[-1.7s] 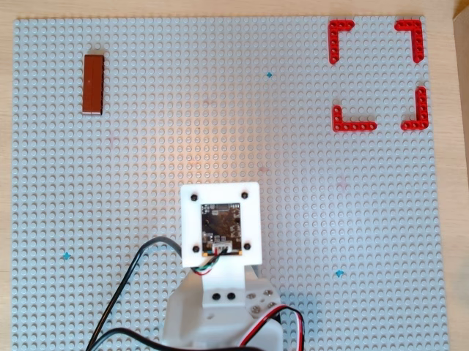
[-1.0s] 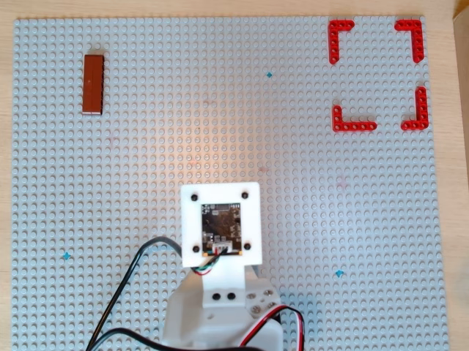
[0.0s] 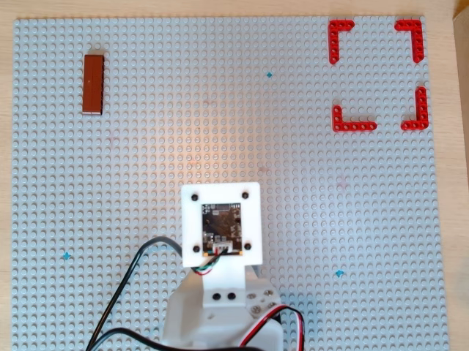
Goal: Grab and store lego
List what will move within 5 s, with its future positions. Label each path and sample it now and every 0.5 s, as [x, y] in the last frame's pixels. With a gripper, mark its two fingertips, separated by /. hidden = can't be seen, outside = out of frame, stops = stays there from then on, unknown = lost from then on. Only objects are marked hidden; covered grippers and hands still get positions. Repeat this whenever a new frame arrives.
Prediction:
white robot gripper: [218, 247]/[229, 247] [212, 241]/[223, 241] [206, 234]/[217, 234] [187, 209]/[197, 209] [160, 169]/[171, 169] [118, 103]/[132, 103] [80, 71]/[100, 71] [64, 79]/[90, 79] [63, 82]/[94, 82] [63, 81]/[94, 81] [68, 80]/[97, 80]

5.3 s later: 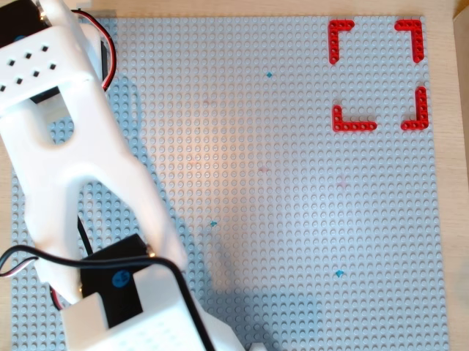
white robot gripper: [73, 82]/[101, 82] [73, 82]/[101, 82] [74, 82]/[105, 82] [79, 85]/[107, 85] [79, 81]/[101, 81] [76, 61]/[98, 61] [51, 30]/[75, 30] [118, 20]/[142, 20] [209, 16]/[232, 16] [269, 29]/[291, 29] [309, 54]/[330, 53]

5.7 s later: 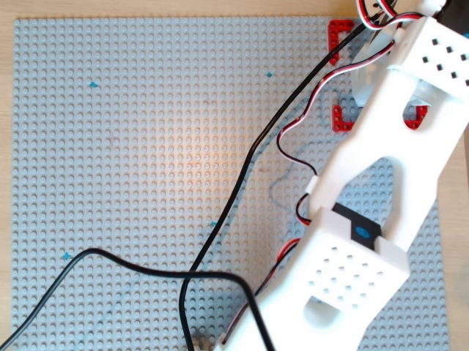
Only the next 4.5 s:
white robot gripper: [364, 88]/[385, 86] [367, 77]/[393, 76] [369, 65]/[400, 65] [350, 48]/[383, 49] [306, 65]/[334, 67] [278, 156]/[297, 158] [257, 245]/[268, 246] [228, 258]/[238, 258] [226, 250]/[237, 251] [226, 250]/[236, 251]

